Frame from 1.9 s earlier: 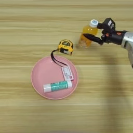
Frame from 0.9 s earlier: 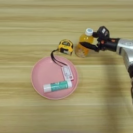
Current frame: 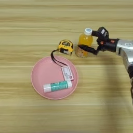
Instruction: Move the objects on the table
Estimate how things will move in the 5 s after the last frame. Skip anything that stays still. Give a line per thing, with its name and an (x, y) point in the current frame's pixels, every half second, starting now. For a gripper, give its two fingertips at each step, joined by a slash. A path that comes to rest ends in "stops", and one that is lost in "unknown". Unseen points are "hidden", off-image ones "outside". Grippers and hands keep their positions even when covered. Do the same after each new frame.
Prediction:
green and white glue stick: (58, 86) (58, 86) (58, 86) (58, 86) (58, 86) (58, 86) (58, 86) (57, 85) (57, 84) (57, 83) (57, 69)
small white and red box: (68, 74) (68, 74) (68, 74) (68, 74) (68, 74) (68, 74) (68, 74) (67, 73) (67, 72) (66, 71) (65, 71)
black robot gripper: (78, 45)/(86, 33) (78, 41)/(87, 28) (73, 28)/(83, 9) (62, 54)/(65, 32) (59, 69)/(61, 48) (58, 76)/(59, 56) (59, 88)/(57, 68) (59, 90)/(57, 73) (59, 88)/(57, 75) (58, 87)/(57, 78) (58, 73)/(58, 64)

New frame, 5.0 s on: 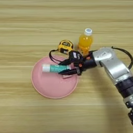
green and white glue stick: (57, 69) (71, 54) (80, 58) (83, 62) (83, 64) stops
black robot gripper: (58, 73)/(58, 64) (72, 59)/(73, 51) (81, 63)/(83, 56) (83, 67)/(86, 60) (83, 68)/(85, 60) (82, 69)/(86, 58) (82, 67)/(88, 54) (84, 57)/(91, 45) (87, 47)/(94, 35) (87, 37)/(95, 26) (80, 35)/(89, 26)

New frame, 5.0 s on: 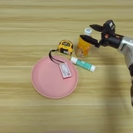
orange juice bottle: (84, 44) (84, 44) (84, 44) (84, 43) (90, 39) (112, 36) (117, 36) stops
black robot gripper: (80, 35)/(89, 26) (81, 33)/(88, 26) (82, 33)/(88, 27) (82, 32)/(88, 27) (89, 28)/(96, 23) (112, 23)/(121, 21) (116, 23)/(124, 20) (115, 17)/(129, 15) (113, 5)/(132, 4) (94, 8)/(111, 1) (81, 22)/(96, 10)

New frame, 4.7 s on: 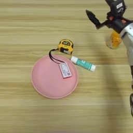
pink round plate: (55, 77) (55, 77) (55, 77) (55, 77) (55, 77) (55, 77) (54, 82) (55, 88) (57, 92) (59, 95) (59, 95)
small white and red box: (65, 71) (65, 71) (65, 71) (65, 71) (65, 71) (65, 71) (62, 73) (61, 77) (63, 79) (64, 82) (64, 82)
black robot gripper: (86, 10)/(102, 0) (78, 30)/(92, 17) (69, 49)/(82, 34) (62, 65)/(71, 48) (54, 76)/(61, 57) (54, 86)/(57, 66) (63, 95)/(62, 74) (68, 83)/(70, 63) (68, 58)/(76, 41) (72, 37)/(87, 24) (94, 31)/(116, 27)

